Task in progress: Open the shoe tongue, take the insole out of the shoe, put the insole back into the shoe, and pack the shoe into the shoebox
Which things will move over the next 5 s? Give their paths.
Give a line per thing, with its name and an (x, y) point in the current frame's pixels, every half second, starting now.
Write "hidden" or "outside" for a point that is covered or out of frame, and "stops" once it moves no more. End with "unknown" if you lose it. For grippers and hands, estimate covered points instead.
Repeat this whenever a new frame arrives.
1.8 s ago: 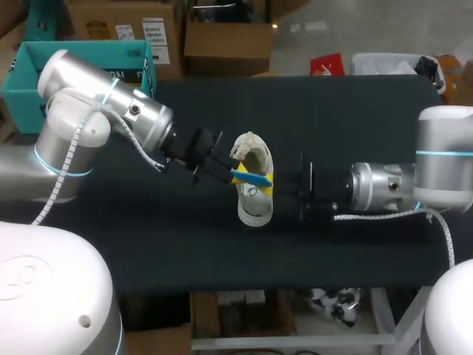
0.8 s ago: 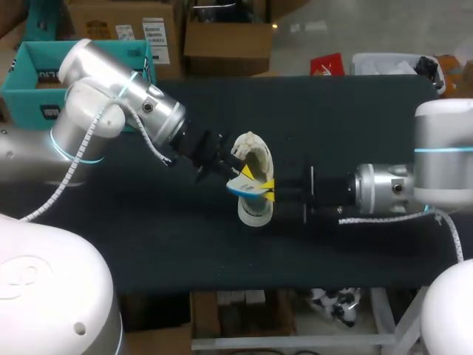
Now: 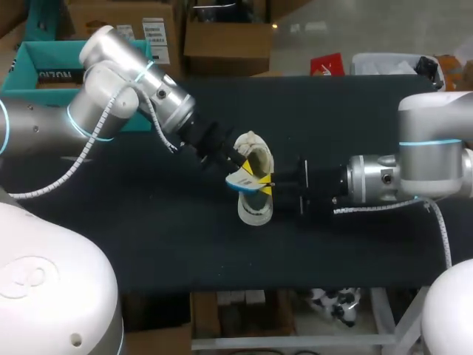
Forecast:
robot's left gripper: (247, 172) (239, 172) (244, 177) (246, 179) (249, 178) (248, 176) (254, 179) (250, 177) stops

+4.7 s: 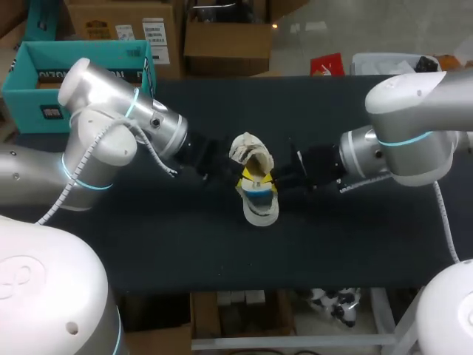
robot's left gripper: (247, 179) (245, 180) (248, 183) (250, 182) (251, 183) (250, 180) (248, 181) (253, 182) (252, 183) (237, 164) (228, 147)
robot's right gripper: (267, 185) (271, 186) (271, 185) (274, 188) (273, 191) (270, 187) (271, 187) (269, 192) (268, 191) (271, 203) (266, 198)

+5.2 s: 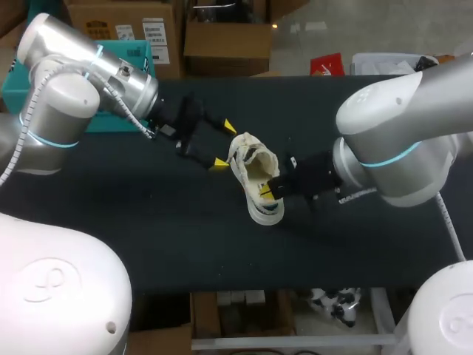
robot's left gripper: (226, 146) (219, 139) (222, 138) (223, 148) (229, 151) (232, 162) (234, 167) (236, 170) (239, 179) (237, 173) (242, 170)
robot's right gripper: (266, 195) (263, 206) (261, 200) (278, 190) (295, 184) (301, 178) (311, 179) (319, 175) (326, 162) (331, 160) (332, 152)

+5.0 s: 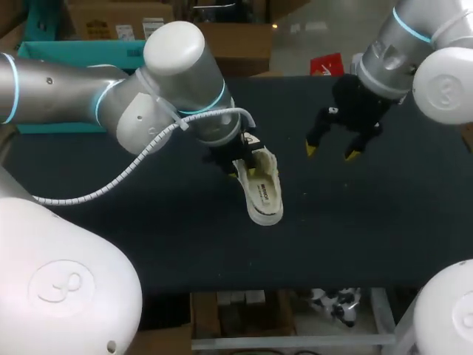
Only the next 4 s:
black and white canvas shoe: (256, 178) (259, 177) (245, 161) (241, 132) (205, 94) (131, 52) (88, 44) (79, 60) (74, 70)
white insole with blue underside: (258, 183) (259, 181) (245, 167) (236, 138) (199, 99) (126, 57) (84, 49) (76, 65) (71, 74)
robot's left gripper: (242, 170) (244, 166) (234, 148) (228, 117) (199, 78) (112, 22) (59, 19) (56, 39) (67, 62)
robot's right gripper: (332, 152) (337, 145) (355, 135) (350, 133) stops

